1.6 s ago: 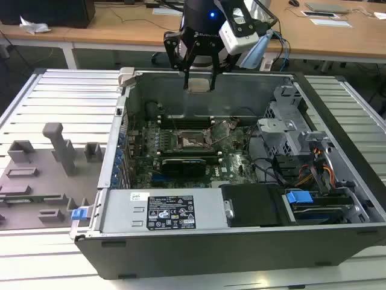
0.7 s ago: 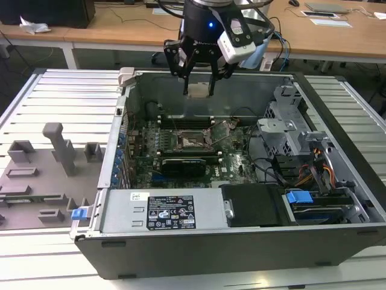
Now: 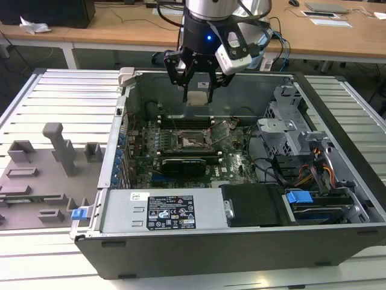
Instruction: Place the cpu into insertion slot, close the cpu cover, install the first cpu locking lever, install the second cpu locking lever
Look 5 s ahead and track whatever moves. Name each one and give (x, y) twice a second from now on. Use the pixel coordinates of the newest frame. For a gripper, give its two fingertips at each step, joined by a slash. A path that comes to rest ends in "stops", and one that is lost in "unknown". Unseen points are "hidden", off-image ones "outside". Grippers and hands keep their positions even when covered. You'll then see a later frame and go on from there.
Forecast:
square silver CPU: (197, 98) (197, 103) (197, 107) (198, 108) (198, 110) (198, 111) (198, 112) stops
gripper: (208, 99)/(187, 99) (207, 106)/(187, 105) (207, 110)/(187, 109) (208, 113)/(188, 111) (208, 114)/(189, 111) (209, 116)/(190, 111) (209, 117)/(191, 111) (209, 118)/(192, 111) (210, 119)/(193, 111) stops

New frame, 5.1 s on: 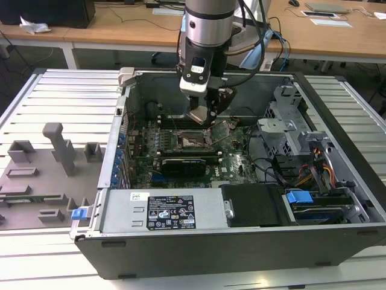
square silver CPU: (199, 115) (199, 115) (200, 116) (200, 117) (200, 118) (201, 119) (201, 121) (202, 122) (202, 124) (201, 126) (201, 127)
gripper: (210, 121)/(195, 111) (210, 122)/(196, 111) (209, 123)/(197, 112) (209, 124)/(198, 112) (208, 126)/(200, 113) (208, 127)/(201, 114) (207, 128)/(202, 115) (206, 131)/(203, 118) (205, 134)/(202, 121) stops

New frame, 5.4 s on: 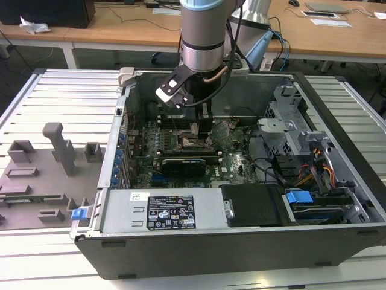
square silver CPU: (200, 129) (199, 130) (198, 131) (197, 132) (196, 133) (194, 135) (194, 136) stops
gripper: (203, 138)/(201, 125) (202, 140)/(200, 127) (201, 140)/(199, 127) (200, 140)/(198, 128) (198, 142)/(196, 129) (196, 142)/(195, 130) (195, 144)/(194, 131) (195, 145)/(193, 132) stops

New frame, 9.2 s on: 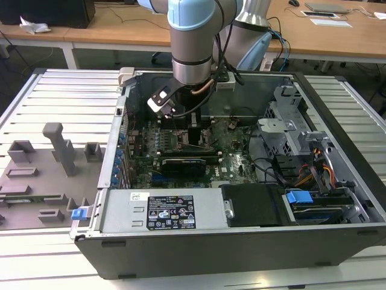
gripper: (194, 146)/(193, 131) (194, 145)/(193, 131) (194, 142)/(193, 135) (194, 139)/(194, 138) (194, 139)/(194, 139) (194, 139)/(194, 139) (194, 140)/(194, 140) (194, 140)/(194, 140) (194, 137)/(194, 137) (194, 132)/(194, 132) (195, 128)/(195, 128)

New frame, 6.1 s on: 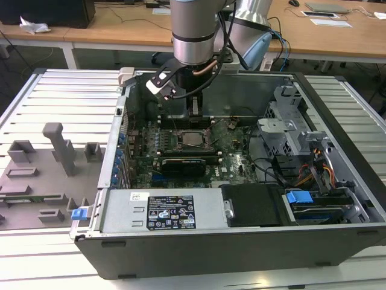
gripper: (195, 128)/(195, 127) (195, 127)/(195, 127) (195, 125)/(195, 125) (196, 123)/(196, 123) (198, 123)/(198, 123) (201, 123)/(201, 123) (206, 124)/(206, 123) (210, 124)/(210, 124) (212, 124)/(212, 124) (215, 124)/(215, 124) (219, 124)/(219, 124)

